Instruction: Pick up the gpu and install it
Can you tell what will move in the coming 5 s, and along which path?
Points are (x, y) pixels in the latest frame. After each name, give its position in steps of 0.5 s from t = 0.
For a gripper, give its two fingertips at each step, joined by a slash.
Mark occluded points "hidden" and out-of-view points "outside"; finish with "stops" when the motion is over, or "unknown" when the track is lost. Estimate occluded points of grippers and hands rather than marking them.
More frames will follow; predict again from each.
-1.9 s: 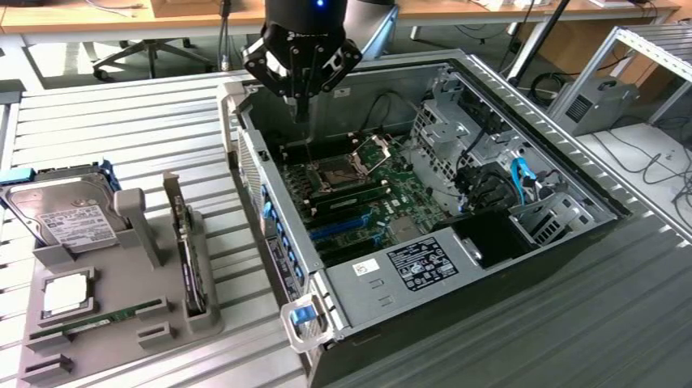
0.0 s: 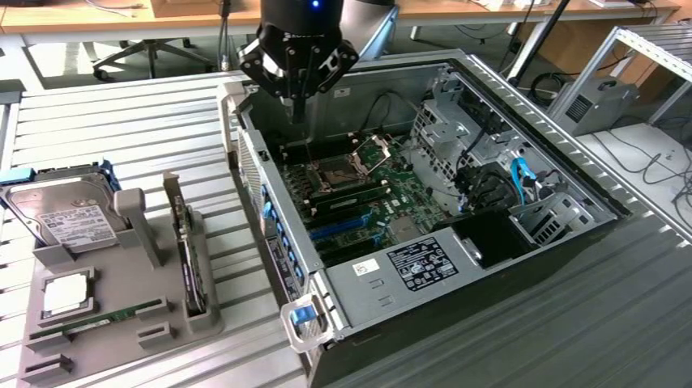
gripper: (297, 118)/(296, 118) (296, 118)/(296, 118) (295, 118)/(295, 118) (294, 119)/(294, 119) (293, 119)/(292, 119) (291, 119)/(291, 119) (290, 120)/(289, 120) (288, 120)/(287, 120) stops

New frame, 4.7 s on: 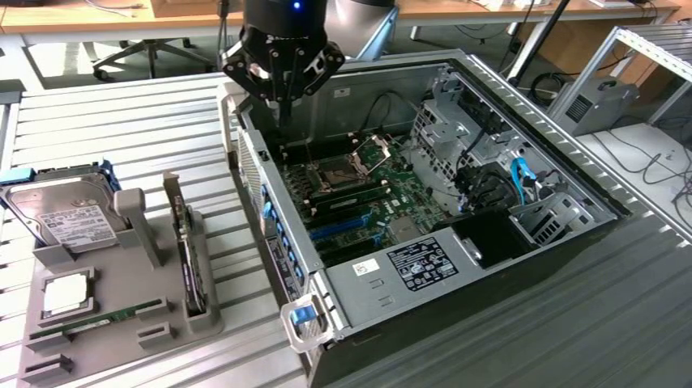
gripper: (284, 121)/(283, 121) (283, 121)/(282, 121) (281, 121)/(281, 121) (280, 122)/(279, 122) (279, 122)/(278, 122) (277, 122)/(277, 122) (276, 122)/(275, 123) (274, 123)/(273, 123) stops

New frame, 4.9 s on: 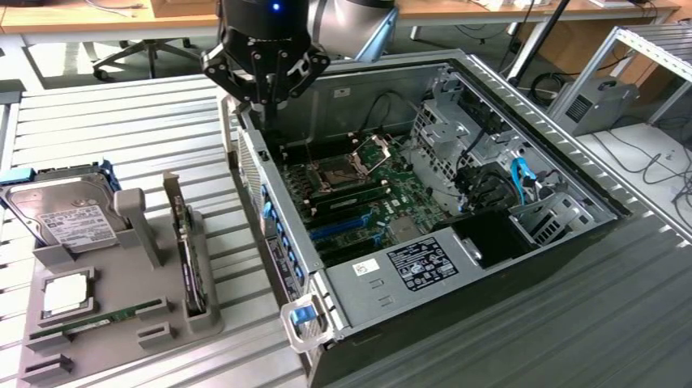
gripper: (270, 123)/(270, 124) (269, 124)/(268, 124) (267, 124)/(266, 124) (265, 124)/(264, 125) (263, 125)/(262, 125) (261, 125)/(260, 125) (258, 126)/(258, 126) (256, 126)/(256, 126) (254, 126)/(253, 127) stops

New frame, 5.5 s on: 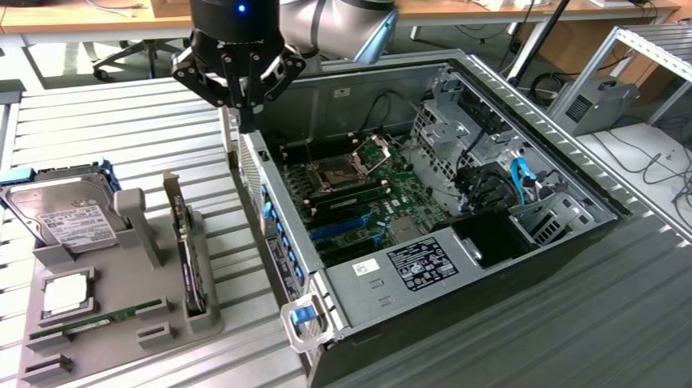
gripper: (247, 128)/(247, 128) (245, 128)/(245, 128) (243, 128)/(243, 128) (241, 129)/(240, 129) (239, 129)/(238, 129) (237, 130)/(236, 130) (234, 130)/(234, 130) (232, 130)/(232, 130) (230, 131)/(229, 131) stops

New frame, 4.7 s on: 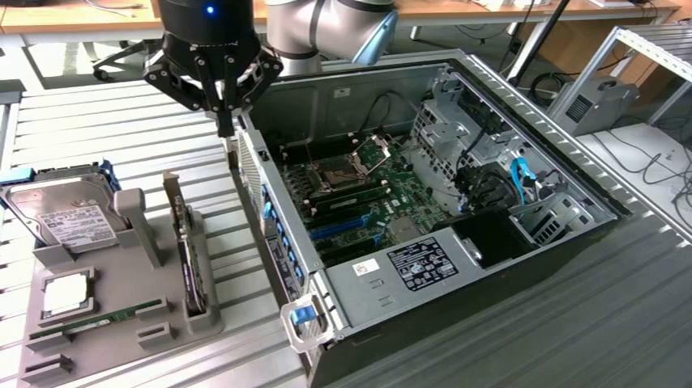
gripper: (227, 131)/(226, 131) (225, 132)/(224, 132) (221, 132)/(220, 132) (218, 133)/(218, 133) (216, 133)/(215, 133) (213, 134)/(212, 134) (211, 134)/(210, 134) (208, 135)/(207, 135) (206, 135)/(205, 135) stops

